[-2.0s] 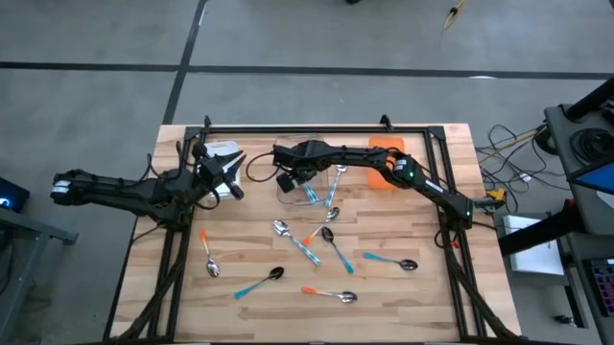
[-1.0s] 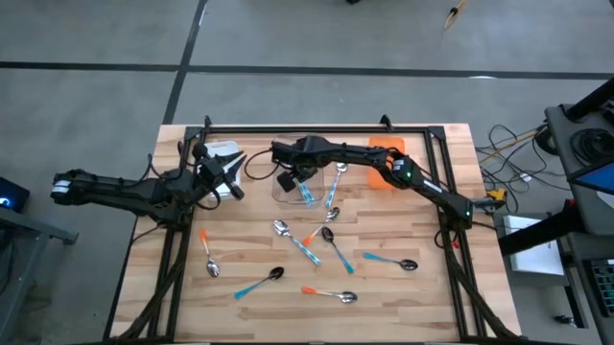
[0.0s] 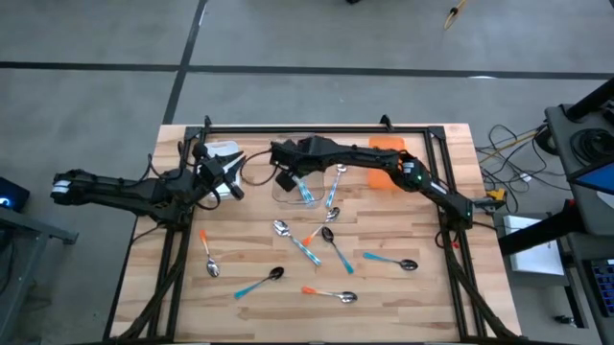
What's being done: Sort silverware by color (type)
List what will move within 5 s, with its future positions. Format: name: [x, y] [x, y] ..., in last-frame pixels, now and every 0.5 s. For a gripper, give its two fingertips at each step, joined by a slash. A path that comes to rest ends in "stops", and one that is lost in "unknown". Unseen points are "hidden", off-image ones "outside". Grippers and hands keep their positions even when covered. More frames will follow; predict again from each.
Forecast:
clear plastic container: [297, 168] [298, 169] [298, 170] [297, 174] [296, 178] [296, 181] [296, 186] [296, 191] stops
spoon with blue patterned handle: [298, 182] [299, 183] [299, 184] [300, 186] [300, 189] [300, 191] [300, 194] [300, 198] stops
robot's left gripper: [244, 152]/[246, 154] [244, 153]/[246, 155] [244, 152]/[246, 154] [244, 152]/[246, 155] [244, 152]/[246, 155] [245, 155]/[247, 156] [247, 157]/[249, 159] [248, 157]/[249, 159] [248, 158]/[250, 160] [257, 172]/[258, 174] [266, 186]/[267, 188]
robot's right gripper: [298, 166]/[299, 166] [284, 183]/[284, 183] [276, 187]/[276, 187] [281, 205]/[281, 205] [280, 208]/[280, 208] [279, 212]/[279, 212] [280, 216]/[280, 216] [283, 221]/[283, 221] [286, 221]/[286, 221] stops

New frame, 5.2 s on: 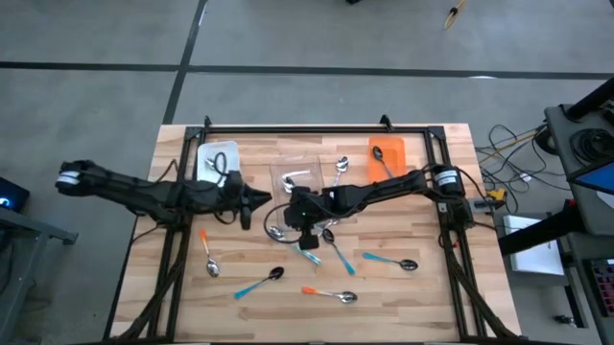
clear plastic container: [297, 193] [298, 193] [298, 193] [297, 186] [293, 168] stops
spoon with blue patterned handle: [301, 201] [301, 203] [301, 204] [300, 199] [297, 182] stops
robot's left gripper: [271, 196]/[272, 198] [271, 207]/[272, 210] [269, 215]/[269, 217] [267, 216]/[268, 219] [267, 217]/[267, 219] [261, 229]/[262, 232] [227, 235]/[229, 237] [215, 235]/[221, 238] [202, 248]/[211, 251] [207, 251]/[214, 254] [213, 254]/[213, 254]
robot's right gripper: [289, 225]/[289, 225] [289, 222]/[289, 222] [299, 236]/[299, 236] [291, 223]/[291, 223] [279, 202]/[279, 202] [289, 198]/[289, 198] [315, 201]/[315, 201] [322, 194]/[322, 194] [324, 188]/[324, 188] stops

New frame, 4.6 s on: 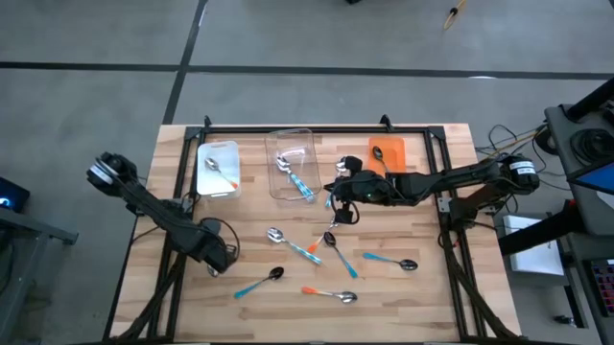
spoon with orange handle: [209, 255] [208, 255] [243, 244] [274, 236] [287, 235] [301, 236] [306, 236] [309, 232] [324, 218] [326, 205] [311, 196]
robot's left gripper: [207, 251]/[214, 253] [213, 254]/[213, 254] [249, 246]/[249, 246] [281, 247]/[280, 247] [300, 237]/[300, 237] [314, 236]/[314, 236] [318, 239]/[318, 239] [316, 232]/[315, 236] [291, 197]/[291, 205] [273, 191]/[273, 200] [289, 196]/[289, 205]
robot's right gripper: [324, 187]/[324, 187] [324, 187]/[324, 187] [319, 194]/[319, 194] [310, 218]/[310, 218] [312, 227]/[309, 218] [318, 240]/[311, 227] [315, 235]/[315, 234] [315, 234]/[315, 234] [317, 217]/[317, 217] [339, 200]/[339, 200] [323, 194]/[323, 194]

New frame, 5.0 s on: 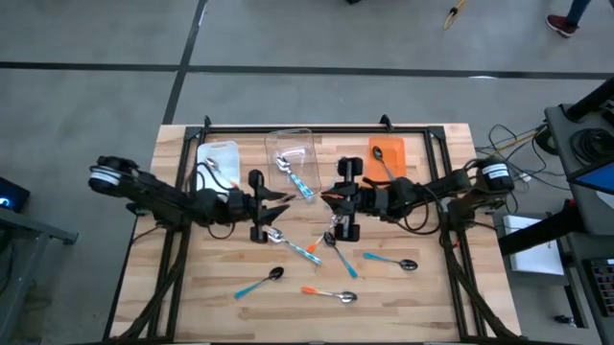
spoon with orange handle: [311, 196] [304, 198] [302, 199] [301, 198] [300, 197] [299, 197] [298, 198] [299, 198] [301, 198] [301, 198] [310, 193]
robot's left gripper: [289, 196]/[289, 205] [294, 200]/[294, 209] [293, 197]/[293, 203] [294, 195]/[295, 197] [288, 188]/[288, 190] [282, 185]/[282, 186] [285, 193]/[285, 194] [295, 200]/[295, 201] [295, 199]/[295, 202] [291, 192]/[292, 201] [277, 180]/[279, 196]
robot's right gripper: [323, 194]/[323, 194] [313, 195]/[313, 195] [311, 197]/[311, 197] [302, 196]/[302, 194] [296, 191]/[298, 180] [310, 182]/[314, 172] [314, 202]/[315, 191] [308, 206]/[308, 196] [308, 201]/[308, 201] [306, 204]/[306, 204] [305, 194]/[305, 194]

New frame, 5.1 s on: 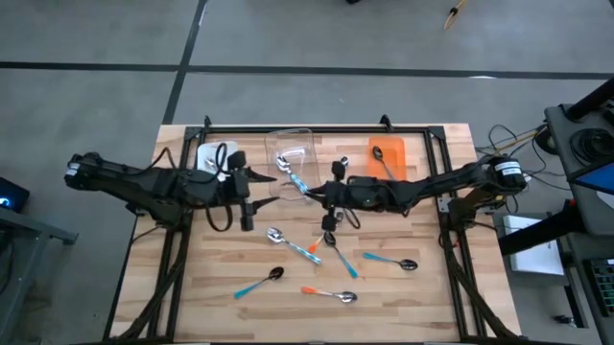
spoon with orange handle: [311, 193] [313, 178] [313, 167] [312, 169] [312, 171] [301, 167] [290, 163] [268, 155] [226, 142] [213, 144] [217, 158]
robot's left gripper: [277, 180]/[279, 195] [287, 178]/[292, 192] [300, 170]/[309, 182] [305, 161]/[315, 172] [309, 162]/[314, 168] [312, 166]/[312, 166] [306, 162]/[306, 162] [261, 143]/[261, 143] [233, 145]/[233, 145] [215, 152]/[215, 152] [220, 159]/[220, 159]
robot's right gripper: [304, 193]/[304, 193] [308, 179]/[308, 179] [311, 171]/[311, 171] [312, 172]/[312, 172] [312, 173]/[312, 173] [312, 173]/[312, 173] [311, 175]/[315, 168] [320, 166]/[326, 158] [337, 156]/[341, 149] [340, 153]/[345, 146] [342, 151]/[347, 145]

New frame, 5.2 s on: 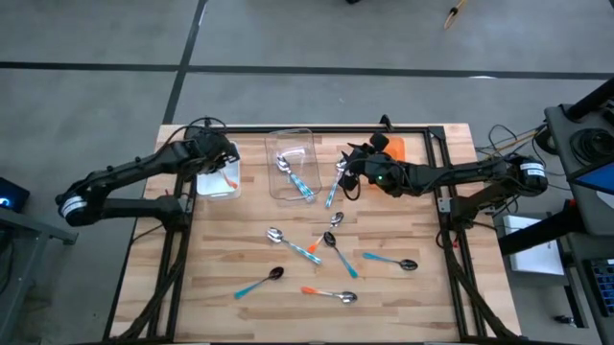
robot's left gripper: [220, 162]/[220, 162] [220, 161]/[220, 161] [224, 163]/[224, 163] [224, 167]/[224, 167] [224, 170]/[224, 170] [223, 172]/[227, 171] [235, 155]/[238, 156] [229, 156]/[232, 157] [222, 166]/[224, 167] stops

